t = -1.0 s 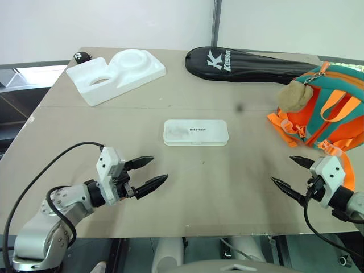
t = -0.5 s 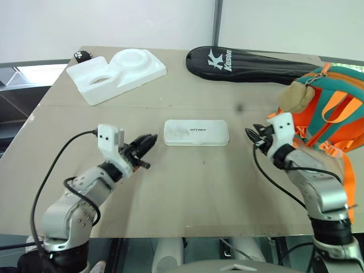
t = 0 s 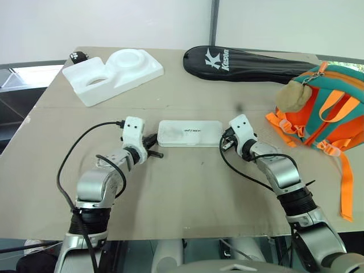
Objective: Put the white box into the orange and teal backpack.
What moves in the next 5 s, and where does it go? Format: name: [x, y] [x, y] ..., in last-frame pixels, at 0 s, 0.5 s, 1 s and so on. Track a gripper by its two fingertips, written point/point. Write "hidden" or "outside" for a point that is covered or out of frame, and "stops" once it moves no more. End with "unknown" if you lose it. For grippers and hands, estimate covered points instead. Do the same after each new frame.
white box: [190, 134] [197, 148] [200, 155] [201, 155] [199, 146] [197, 137] [201, 130] [195, 131] [167, 112] [139, 94] [163, 100]
orange and teal backpack: [329, 109] [329, 109] [329, 109] [329, 109] [329, 109] [329, 109] [329, 109] [326, 105] [280, 100] [243, 108] [244, 110]
beige plush keychain: [295, 97] [295, 97] [295, 97] [295, 97] [295, 97] [295, 97] [292, 96] [288, 88] [231, 75] [199, 116] [202, 122]
left gripper: [161, 136]/[159, 134] [167, 161]/[165, 159] [168, 168]/[162, 167] [172, 161]/[169, 163] [180, 150]/[177, 152] [189, 139]/[186, 141] [197, 131]/[194, 134] [191, 132]/[187, 135] [166, 114]/[163, 117] [135, 102]/[131, 104] [168, 110]/[162, 105]
right gripper: [222, 137]/[224, 135] [228, 156]/[230, 153] [234, 156]/[237, 153] [238, 139]/[240, 137] [261, 142]/[273, 137] [284, 144]/[306, 137] [320, 119]/[346, 118] [310, 112]/[315, 104] [246, 79]/[251, 81] [222, 119]/[227, 116] [227, 121]/[232, 118]

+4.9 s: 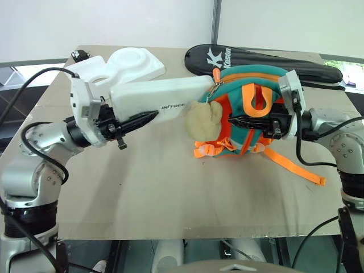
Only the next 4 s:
orange and teal backpack: [243, 109] [245, 113] [239, 114] [236, 113] [237, 118] [240, 119] [241, 113] [241, 107] [243, 107]
beige plush keychain: [204, 121] [198, 128] [187, 100] [183, 89] [183, 96] [187, 115] [181, 119] [175, 122] [176, 128]
left gripper: [159, 112]/[152, 107] [207, 104]/[202, 99] [198, 101]/[191, 97] [188, 102]/[185, 105] [178, 89]/[176, 106] [191, 101]/[188, 108] [184, 105]/[182, 112] [178, 110]/[176, 117] [176, 116]/[164, 117]
right gripper: [228, 120]/[233, 117] [223, 127]/[228, 124] [221, 125]/[226, 123] [221, 124]/[226, 122] [225, 130]/[229, 128] [230, 127]/[234, 125] [241, 118]/[245, 115] [253, 108]/[257, 106] [258, 115]/[275, 97]

